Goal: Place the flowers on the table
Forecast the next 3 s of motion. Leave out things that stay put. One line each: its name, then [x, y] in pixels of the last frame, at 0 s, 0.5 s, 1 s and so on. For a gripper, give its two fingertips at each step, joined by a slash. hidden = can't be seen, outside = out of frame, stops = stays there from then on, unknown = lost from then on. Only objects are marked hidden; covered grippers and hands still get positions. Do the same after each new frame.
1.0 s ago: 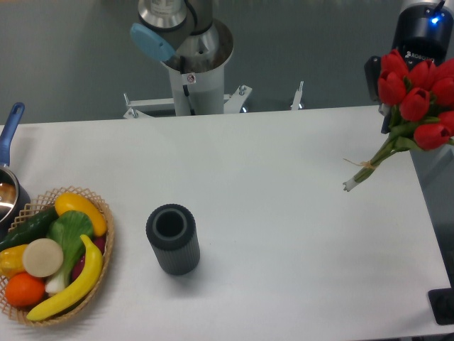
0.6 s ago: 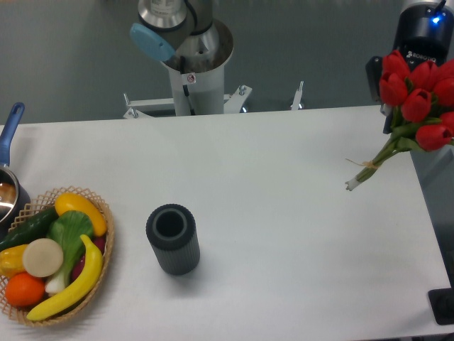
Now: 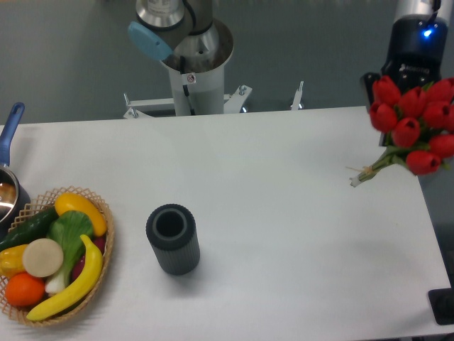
red tulip bouquet: [407, 131] [386, 166] [373, 195] [349, 217] [332, 227] [317, 234] [302, 240]
gripper: [410, 147]/[385, 143] [386, 170]/[364, 168] [376, 186]/[355, 184] [360, 202]/[342, 200] [336, 208]/[320, 205] [325, 220]/[304, 214] [336, 211]/[298, 201]

